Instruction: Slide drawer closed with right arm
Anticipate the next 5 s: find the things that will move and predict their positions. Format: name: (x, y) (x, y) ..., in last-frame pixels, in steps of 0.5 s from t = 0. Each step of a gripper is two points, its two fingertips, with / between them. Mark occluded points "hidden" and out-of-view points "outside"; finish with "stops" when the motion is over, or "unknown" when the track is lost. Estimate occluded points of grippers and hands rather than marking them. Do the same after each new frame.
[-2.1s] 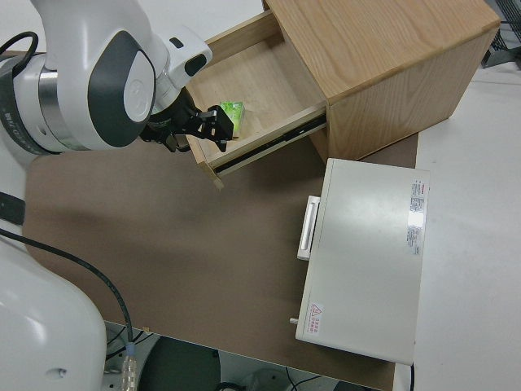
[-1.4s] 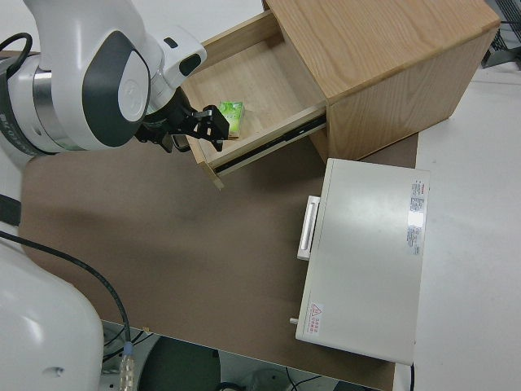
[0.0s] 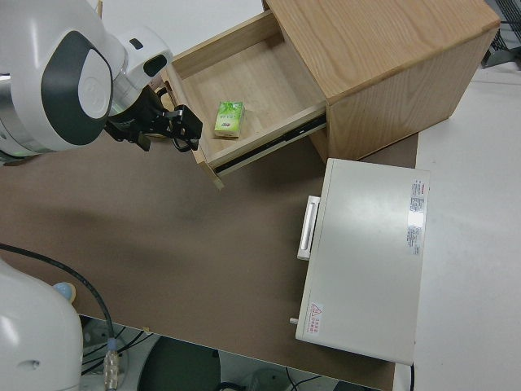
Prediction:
robot's right gripper: (195, 147)/(151, 148) (169, 145)/(132, 149) (152, 139)/(127, 149) (143, 139)/(128, 151) (158, 142)/(156, 154) (160, 126)/(165, 140) (156, 121)/(167, 136) (154, 112)/(166, 125) (157, 105)/(168, 116) (165, 104)/(169, 109) (166, 105)/(169, 108)

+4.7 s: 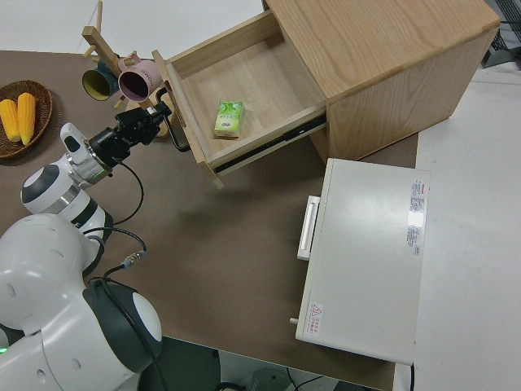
wooden drawer with black handle: (242, 96) (244, 94) (246, 92) (266, 83) (288, 72) (312, 60) (344, 46) stops
small green carton: (229, 119) (231, 117) (233, 115) (254, 105) (278, 94) (297, 85) hidden hidden hidden hidden hidden
robot's right gripper: (166, 104)/(170, 108) (167, 104)/(170, 108) (170, 100)/(173, 104) (189, 91)/(191, 95) (206, 82)/(208, 87) (252, 60)/(253, 66) (275, 49)/(276, 55) (277, 48)/(277, 54) (282, 49)/(282, 64) (257, 51)/(255, 79) (226, 72)/(218, 99)

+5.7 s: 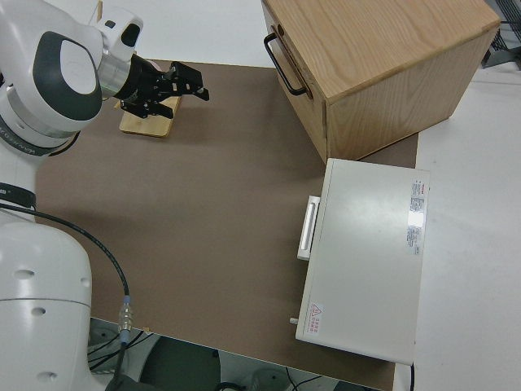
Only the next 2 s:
robot's right gripper: (208, 99)/(175, 115) (223, 135)/(178, 135) (230, 148)/(184, 144) stops

